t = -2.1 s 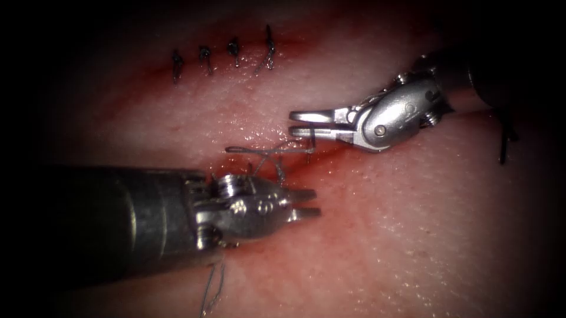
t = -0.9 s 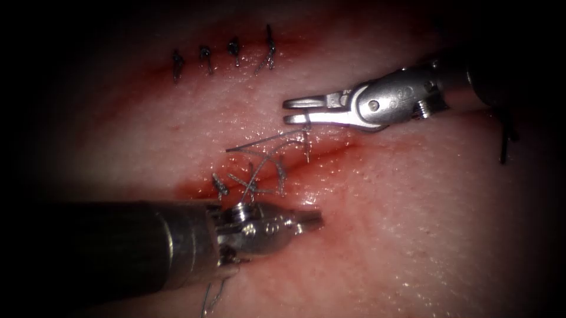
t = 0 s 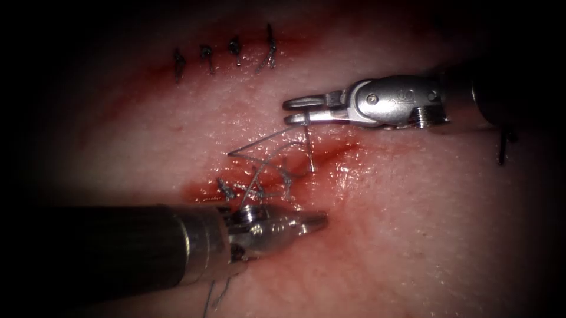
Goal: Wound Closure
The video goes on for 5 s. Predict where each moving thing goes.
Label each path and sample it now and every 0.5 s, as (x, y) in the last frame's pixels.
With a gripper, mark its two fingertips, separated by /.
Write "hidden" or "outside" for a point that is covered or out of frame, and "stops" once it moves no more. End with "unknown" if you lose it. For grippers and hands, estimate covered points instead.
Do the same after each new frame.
curved suture needle: (310, 141) (310, 139) (308, 136) (308, 139) (306, 147) (299, 167) (307, 204) (313, 213) (306, 177) (304, 168) (303, 166)
gray suture thread: (256, 174) (256, 174) (256, 169) (254, 169) (251, 170) (245, 176) (240, 189) (240, 192) (247, 170) (249, 165) (249, 164)
left gripper: (325, 217)/(327, 223) (330, 216)/(331, 223) (328, 220)/(329, 226) (324, 223)/(325, 229) (319, 226)/(320, 232) (311, 232)/(312, 238) (304, 238)/(305, 244) (279, 214)/(290, 251) (289, 187)/(308, 254) (321, 179)/(332, 222) (320, 178)/(325, 197)
right gripper: (283, 105)/(285, 119) (283, 99)/(284, 113) (280, 92)/(281, 104) (283, 106)/(283, 115) (281, 120)/(280, 126) (269, 135)/(269, 142) (265, 167)/(265, 175) (270, 170)/(278, 186) (303, 119)/(311, 148) (320, 105)/(327, 139) (331, 104)/(336, 138)

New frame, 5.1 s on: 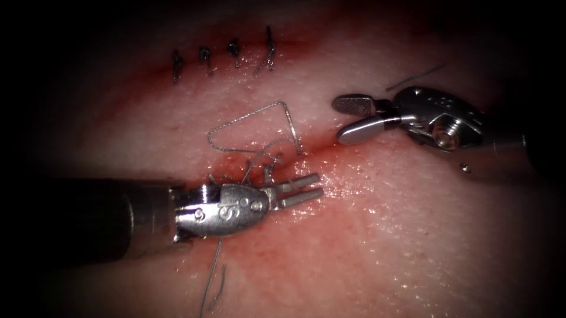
curved suture needle: (302, 165) (291, 179) (266, 216) (242, 265) (203, 294) (215, 290) (247, 268) (190, 229) (122, 240) (129, 236) (135, 232)
gray suture thread: (249, 163) (253, 168) (249, 177) (255, 189) (257, 200) (262, 202) (270, 202) (273, 191) (258, 143) (260, 149) (262, 155)
left gripper: (318, 178)/(322, 193) (322, 185)/(324, 198) (302, 225)/(302, 237) (285, 279)/(283, 292) outside outside outside (162, 274)/(165, 297) (78, 300)/(78, 316) (89, 293)/(90, 313) (101, 287)/(102, 310)
right gripper: (333, 103)/(338, 138) (337, 107)/(344, 145) (330, 136)/(341, 178) (321, 160)/(334, 198) (298, 178)/(310, 211) (295, 186)/(301, 207) (307, 206)/(309, 217) (305, 259)/(311, 282) (302, 183)/(318, 242) (305, 200)/(315, 239) (307, 216)/(313, 237)

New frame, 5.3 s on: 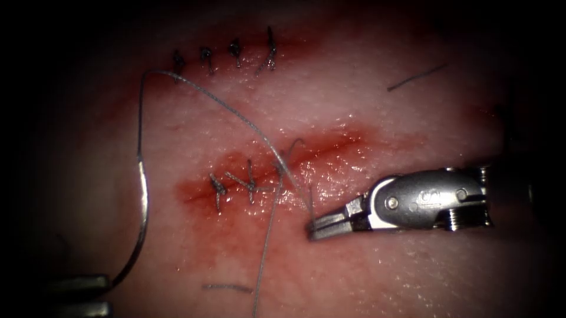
curved suture needle: (139, 230) (111, 226) (84, 222) (78, 217) (72, 204) (66, 197) (62, 191) (64, 181) (70, 182) (77, 182) (80, 153)
gray suture thread: (264, 159) (266, 146) (269, 133) (279, 133) (257, 185) (234, 223) (218, 236) (215, 240) (219, 245) (223, 247) (224, 242)
left gripper: (108, 283)/(110, 308) (87, 275)/(87, 300) (66, 267)/(65, 292) (65, 262)/(65, 284) (60, 245)/(62, 265) (56, 235)/(59, 253) (57, 227)/(60, 243) (63, 213)/(66, 229) (71, 216)/(73, 231) (78, 216)/(81, 230) (79, 185)/(83, 201)
right gripper: (309, 226)/(311, 236) (309, 197)/(316, 226) (309, 169)/(322, 217) (300, 179)/(301, 189) outside outside (290, 209)/(317, 269) (298, 188)/(314, 233) (292, 240)/(302, 263) (288, 288)/(298, 299) (331, 231)/(353, 272)

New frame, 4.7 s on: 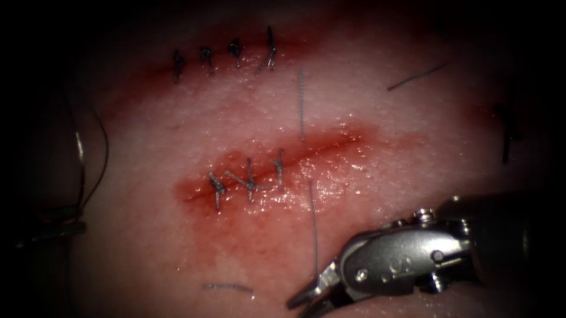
curved suture needle: (80, 180) (80, 134) (108, 168) (101, 180) (96, 189) stops
gray suture thread: (225, 247) (223, 238) (223, 234) stops
left gripper: (80, 213)/(85, 228) (78, 166)/(82, 183) (125, 193)/(126, 198) (94, 197)/(94, 201) (79, 202)/(82, 214) (132, 214)/(150, 264) (174, 224)/(204, 304) (184, 231)/(209, 302) (210, 265)/(228, 317) stops
right gripper: (288, 304)/(302, 317) (359, 183)/(386, 241) (338, 95)/(330, 140) (319, 95)/(308, 131) (302, 95)/(290, 122) (293, 97)/(287, 113) (287, 95)/(287, 102) (297, 80)/(295, 90) (313, 78)/(304, 108) (286, 87)/(273, 110) (286, 102)/(286, 109)

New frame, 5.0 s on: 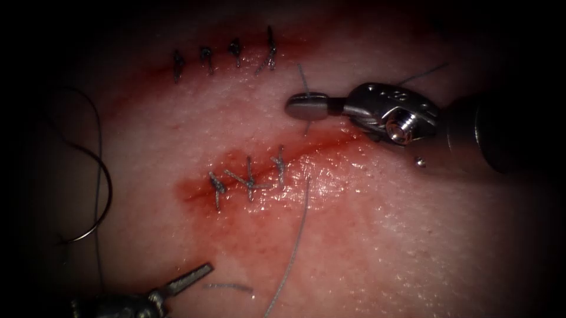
gray suture thread: (219, 231) (216, 228) (213, 225) (211, 222) (213, 221) (233, 212) (252, 203) (250, 202) (252, 200) (251, 196) (246, 193)
left gripper: (211, 267)/(230, 317) (213, 268)/(231, 317) (219, 282)/(232, 317) (216, 297)/(226, 317) (218, 303)/(220, 315) (249, 257)/(251, 267) (280, 208)/(283, 219) (281, 203)/(284, 213) (260, 185)/(280, 224) (222, 180)/(257, 256) (216, 179)/(239, 229)
right gripper: (286, 102)/(286, 109) (282, 92)/(281, 100) (283, 69)/(276, 97) (323, 15)/(313, 53) (371, 3)/(361, 57) (342, 72)/(348, 134) (302, 147)/(322, 205) (297, 168)/(306, 195) (314, 164)/(318, 179) (346, 143)/(350, 157) (347, 145)/(351, 159)

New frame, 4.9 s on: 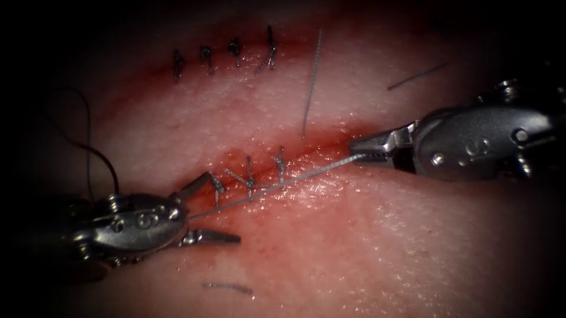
curved suture needle: (103, 184) (105, 183) (106, 185) (106, 185) (108, 185) (109, 184) (110, 183) (114, 179) (119, 187) (122, 194) (122, 194)
gray suture thread: (247, 198) (240, 170) (232, 127) (241, 129) (257, 132) (272, 135) (285, 140) (286, 154) (273, 140) (272, 121) (274, 128)
left gripper: (210, 176)/(240, 239) (224, 178)/(228, 187) (186, 140)/(190, 151) (205, 139)/(210, 151) (231, 137)/(236, 148) (256, 136)/(262, 145) (277, 137)/(283, 145) (279, 152)/(286, 161) (268, 126)/(274, 139) (278, 98)/(282, 109) (280, 109)/(281, 119)
right gripper: (349, 144)/(353, 158) (348, 140)/(355, 166) (374, 107)/(388, 165) (358, 104)/(357, 114) (322, 109)/(321, 120) (287, 114)/(285, 125) (259, 113)/(256, 131) (263, 87)/(253, 137) (261, 118)/(262, 167) (256, 165)/(263, 193) (250, 167)/(259, 195)

